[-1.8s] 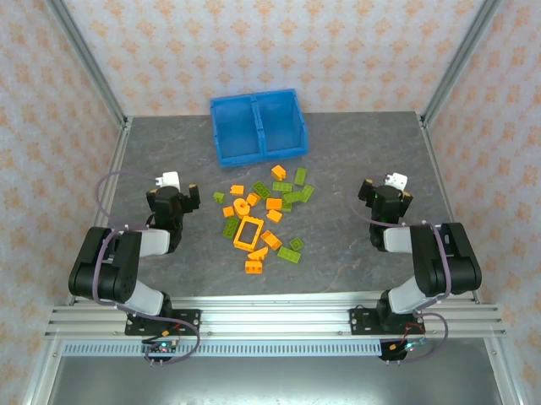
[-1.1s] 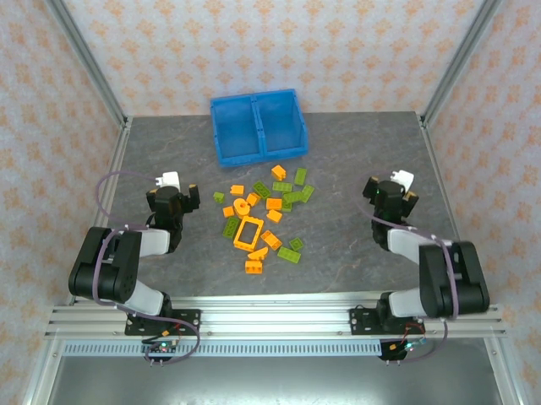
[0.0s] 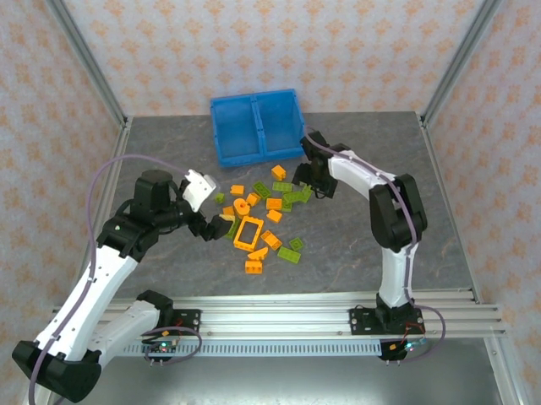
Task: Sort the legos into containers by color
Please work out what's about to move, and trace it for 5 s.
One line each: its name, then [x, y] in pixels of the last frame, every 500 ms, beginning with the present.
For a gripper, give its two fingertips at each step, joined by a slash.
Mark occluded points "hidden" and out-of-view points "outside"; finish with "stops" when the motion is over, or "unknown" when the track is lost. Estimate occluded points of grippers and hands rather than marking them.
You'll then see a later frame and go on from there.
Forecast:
long green brick: [307, 193] [308, 195] [307, 172] hidden [279, 142] [278, 142] [276, 143] hidden hidden [276, 143] [276, 143]
robot's left gripper: [212, 191]/[233, 217] [214, 198]/[233, 224] [214, 197]/[234, 223] [213, 196]/[233, 222] [213, 195]/[233, 220] [202, 185]/[230, 200] [238, 176]/[265, 170] [271, 182]/[291, 173] [273, 176]/[288, 168] [273, 177]/[282, 173] [267, 150]/[275, 146]
robot's right gripper: [300, 184]/[323, 192] [303, 191]/[317, 196] [316, 186]/[323, 189] [289, 103]/[297, 104] [278, 126]/[288, 127] [278, 112]/[295, 115] [315, 142]/[347, 149] [327, 189]/[355, 192] [329, 191]/[358, 195] stops

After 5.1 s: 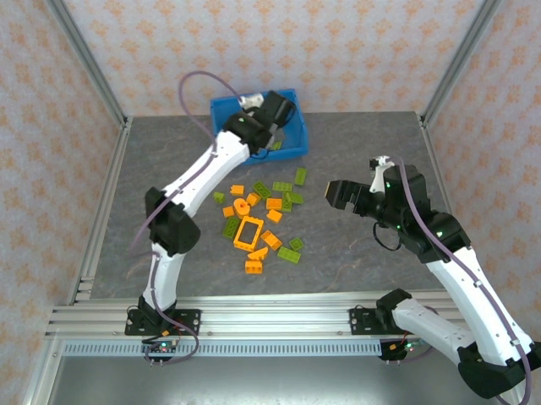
long green brick: [294, 197] [294, 197] [294, 197] [294, 197] [294, 197] [294, 197] hidden hidden hidden [285, 145] [285, 146]
robot's left gripper: [259, 134]/[268, 131] [231, 129]/[239, 127] [230, 132]/[243, 128] [222, 115]/[240, 111] [224, 179]/[251, 191] [222, 178]/[249, 192] [221, 177]/[249, 191] [216, 176]/[244, 190] [216, 175]/[244, 190] [217, 176]/[245, 191] [208, 173]/[238, 186]
robot's right gripper: [331, 187]/[360, 192] [331, 185]/[359, 192] [331, 186]/[359, 194] [313, 191]/[342, 199] [287, 200]/[315, 202] [284, 199]/[303, 197] [291, 197]/[299, 196] [296, 167]/[298, 167] [281, 110]/[284, 110] [278, 134]/[286, 135] [280, 126]/[292, 128]

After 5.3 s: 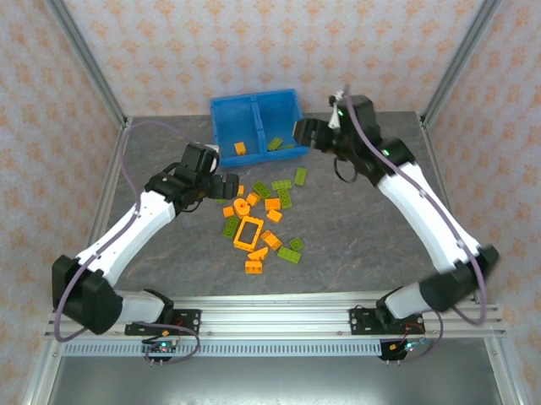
robot's left gripper: [199, 179]/[231, 182] [207, 199]/[234, 199] [215, 192]/[231, 192] [217, 195]/[225, 196] [264, 139]/[273, 140] [284, 122]/[291, 124] [280, 120]/[298, 123] [222, 128]/[249, 137] [191, 190]/[222, 208] [195, 194]/[225, 212] [200, 195]/[229, 213]
robot's right gripper: [299, 129]/[324, 134] [296, 188]/[322, 190] [296, 193]/[321, 197] [297, 191]/[323, 196] [303, 186]/[329, 194] [312, 187]/[338, 195] [316, 189]/[344, 198] [298, 184]/[327, 191] [293, 181]/[312, 186] [297, 179]/[306, 182] [309, 164]/[317, 166]

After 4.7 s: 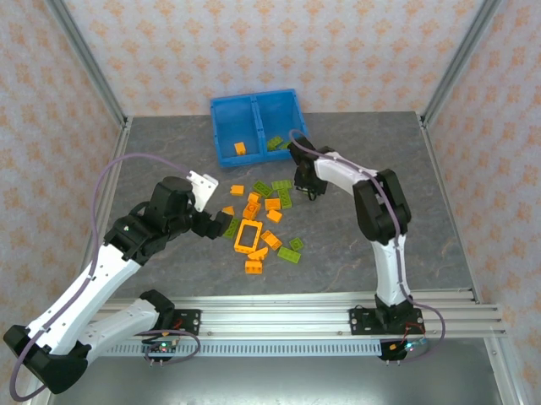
long green brick: [302, 181] hidden hidden [285, 141] stops
robot's left gripper: [198, 195]/[227, 213] [201, 196]/[229, 214] [197, 196]/[226, 213] [196, 195]/[225, 212] [222, 202]/[249, 213] [245, 204]/[264, 211] [250, 206]/[258, 209] [252, 123]/[261, 125] [244, 121]/[252, 122] [235, 118]/[248, 117] [231, 123]/[247, 121]
robot's right gripper: [306, 187]/[313, 189] [300, 138]/[308, 139] [283, 131]/[290, 131] [278, 130]/[291, 132] [304, 144]/[324, 147] [323, 185]/[353, 189] [324, 189]/[354, 193] [316, 157]/[344, 169] [311, 144]/[339, 157] [312, 145]/[340, 156] [310, 159]/[339, 170]

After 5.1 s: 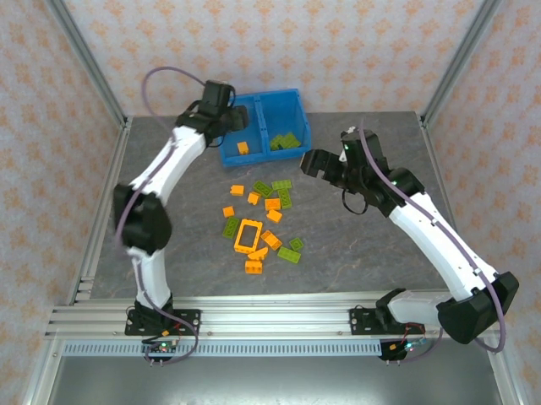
small orange brick: [238, 191] hidden hidden hidden hidden hidden hidden [248, 145] stops
robot's left gripper: [224, 119]/[241, 116] [222, 186]/[244, 186] [228, 192]/[248, 194] [228, 191]/[241, 192] [226, 167]/[238, 168] [238, 121]/[250, 121] [239, 121]/[255, 121] [219, 127]/[236, 123] [210, 204]/[227, 198] [220, 216]/[238, 211] [225, 214]/[233, 212]
robot's right gripper: [308, 162]/[336, 171] [303, 165]/[332, 174] [306, 174]/[334, 183] [308, 173]/[336, 182] [308, 173]/[336, 182] [305, 174]/[333, 183] [307, 176]/[335, 185] [306, 178]/[334, 187] [294, 176]/[322, 185] stops

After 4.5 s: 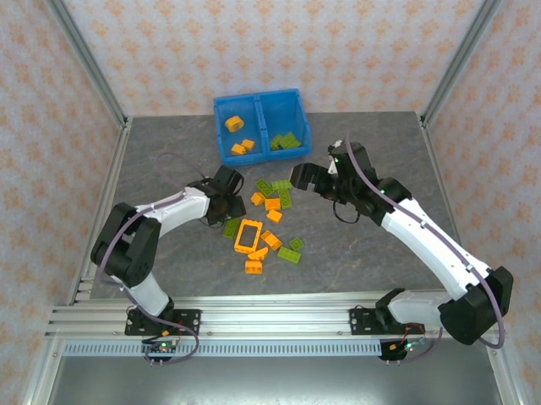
robot's left gripper: [220, 216]/[238, 211] [225, 214]/[234, 212] [229, 166]/[238, 164] [237, 130]/[246, 129] [236, 129]/[249, 128] [246, 148]/[260, 153] [245, 189]/[259, 199] [249, 190]/[262, 199] [253, 195]/[261, 200] [238, 134]/[248, 137] [234, 117]/[243, 118]
robot's right gripper: [295, 176]/[322, 185] [296, 176]/[323, 185] [297, 176]/[324, 185] [303, 175]/[330, 184] [305, 176]/[332, 186] [302, 177]/[330, 187] [301, 178]/[329, 188] [303, 178]/[330, 188] [304, 177]/[332, 187] [305, 177]/[332, 187] [309, 177]/[335, 188]

